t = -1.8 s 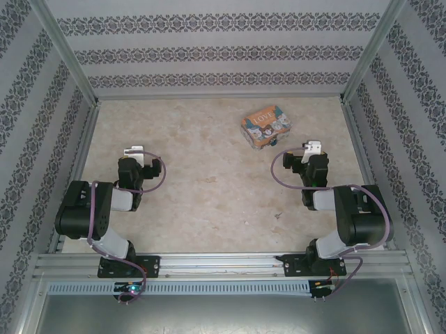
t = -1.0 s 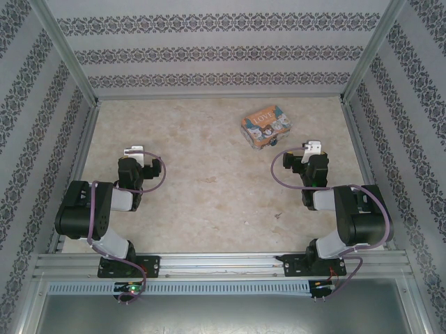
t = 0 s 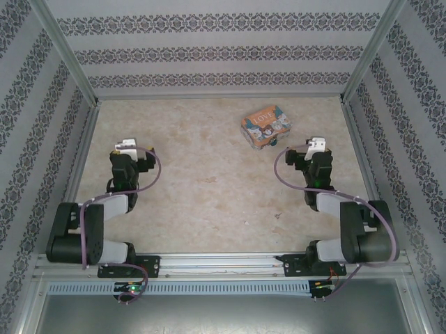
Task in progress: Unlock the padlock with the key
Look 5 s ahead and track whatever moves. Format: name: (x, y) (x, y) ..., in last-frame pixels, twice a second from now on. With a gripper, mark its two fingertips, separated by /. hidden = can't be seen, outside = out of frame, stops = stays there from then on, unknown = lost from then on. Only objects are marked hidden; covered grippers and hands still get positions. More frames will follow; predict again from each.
orange LOVE tin box: (266, 127) (266, 127) (266, 127) (266, 127) (264, 130) (263, 132) (252, 139) (235, 153) (226, 163) stops
small teal padlock: (273, 142) (273, 142) (273, 142) (273, 142) (269, 145) (265, 148) (252, 156) (232, 170) (219, 179) stops
robot's left gripper: (123, 150)/(148, 149) (138, 139)/(159, 132) (195, 141)/(214, 137) (225, 142)/(242, 138) (238, 140)/(254, 135) (241, 142)/(257, 137) (230, 146)/(246, 140) (212, 156)/(229, 150) (203, 160)/(220, 153) (192, 155)/(210, 148) (177, 143)/(196, 138)
robot's right gripper: (293, 147)/(317, 148) (294, 124)/(315, 130) (287, 114)/(302, 124) (283, 107)/(297, 117) (275, 106)/(288, 116) (270, 115)/(282, 124) (259, 131)/(272, 138) (240, 151)/(255, 157) (230, 170)/(245, 173) (235, 174)/(254, 175) (262, 184)/(279, 188)

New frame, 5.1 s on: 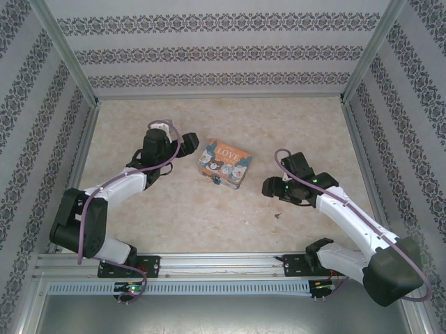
small metal key: (278, 216) (278, 216) (278, 216) (278, 216) hidden hidden hidden hidden (213, 130) hidden hidden
robot's left gripper: (175, 142)/(194, 137) (171, 136)/(191, 132) (170, 138)/(191, 133) (168, 137)/(189, 132) (160, 133)/(182, 128) (167, 121)/(186, 115) (184, 127)/(194, 113) (202, 130)/(206, 112) (212, 132)/(215, 113) (211, 132)/(214, 115) (210, 130)/(213, 117)
robot's right gripper: (266, 190)/(281, 194) (275, 211)/(284, 213) (276, 215)/(281, 216) (276, 216)/(276, 216) (273, 204)/(273, 204) (259, 169)/(259, 169) (243, 146)/(243, 146) (228, 137)/(228, 137) (213, 126)/(213, 126) (206, 127)/(206, 127) (209, 131)/(209, 131)

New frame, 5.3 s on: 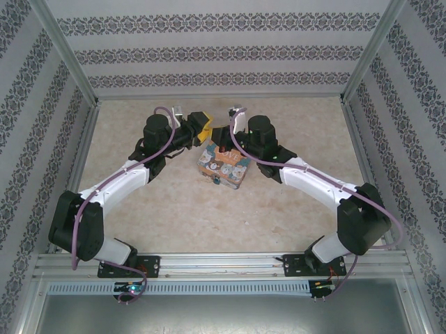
small metal key: hidden hidden hidden (213, 126) (211, 132) (208, 139) (205, 141) (203, 141) (206, 138) (215, 130) (214, 124)
robot's left gripper: (210, 128)/(212, 118) (210, 126)/(211, 120) (210, 124)/(211, 123) (206, 130)/(208, 123) (204, 130)/(204, 119) (209, 137)/(209, 126) (210, 140)/(210, 131) (211, 139)/(211, 133) (210, 137)/(210, 137) (195, 118)/(195, 118) (195, 105)/(195, 105)
robot's right gripper: (210, 131)/(210, 131) (211, 132)/(211, 132) (211, 132)/(211, 132) (218, 125)/(218, 125) (213, 134)/(213, 134) (209, 139)/(209, 139) (208, 144)/(208, 144) (205, 141)/(205, 141) (206, 142)/(206, 142) (217, 135)/(220, 129) (217, 122)/(219, 122)

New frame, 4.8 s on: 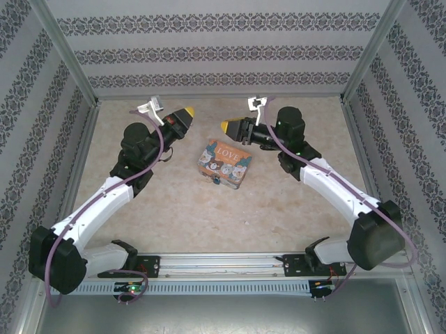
small metal key: (220, 125) (203, 124) (199, 119) (197, 119) (202, 121) (217, 125) (222, 139) (221, 148) (220, 147) stops
robot's left gripper: (192, 109)/(192, 109) (198, 104)/(198, 104) (199, 104)/(199, 104) (198, 105)/(198, 105) (196, 106)/(198, 105) (180, 107)/(188, 109) (205, 126)/(210, 133) (217, 136)/(220, 140) (218, 139)/(220, 142) (219, 142)/(220, 143) (217, 141)/(217, 141)
robot's right gripper: (221, 125)/(225, 124) (206, 123)/(208, 124) (200, 119)/(201, 120) (197, 120)/(197, 120) (197, 121)/(197, 121) (218, 127)/(218, 127) (224, 144)/(224, 144) (223, 153)/(223, 153) (220, 155)/(220, 155) (218, 153)/(218, 153) (221, 147)/(224, 142)

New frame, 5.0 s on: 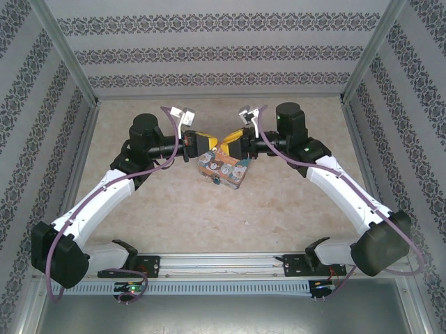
robot's left gripper: (217, 141)/(217, 141) (216, 137)/(216, 137) (215, 135)/(215, 135) (215, 134)/(215, 134) (215, 133)/(215, 133) (214, 133)/(214, 133) (209, 130)/(214, 134) (187, 145)/(202, 150) (185, 173)/(201, 176) (191, 177)/(205, 180) (195, 181)/(207, 182)
robot's right gripper: (221, 147)/(224, 142) (217, 145)/(219, 140) (214, 146)/(215, 144) (214, 145)/(214, 145) (211, 147)/(212, 146) (214, 146)/(214, 146) (218, 144)/(218, 144) (227, 161)/(227, 161) (231, 168)/(231, 168) (232, 170)/(232, 170) (227, 168)/(227, 168)

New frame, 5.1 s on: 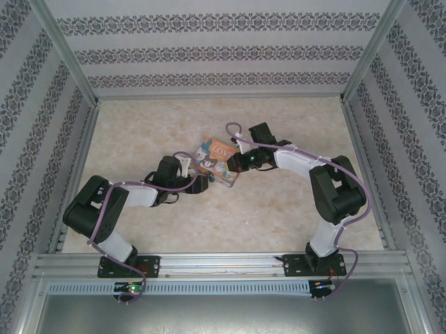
robot's left gripper: (196, 181)/(207, 182) (201, 177)/(211, 178) (207, 177)/(217, 179) (209, 176)/(217, 178) (212, 174)/(217, 175) (214, 175)/(217, 175) (216, 173)/(218, 173) (219, 172)/(222, 171) stops
robot's right gripper: (227, 168)/(227, 168) (226, 168)/(226, 168) (226, 168)/(226, 168) (226, 167)/(226, 167) (226, 166)/(226, 166) (228, 168)/(228, 168) (232, 176)/(232, 176) (230, 197)/(230, 197) (228, 188)/(228, 188) (235, 180)/(235, 180) (230, 186)/(230, 186)

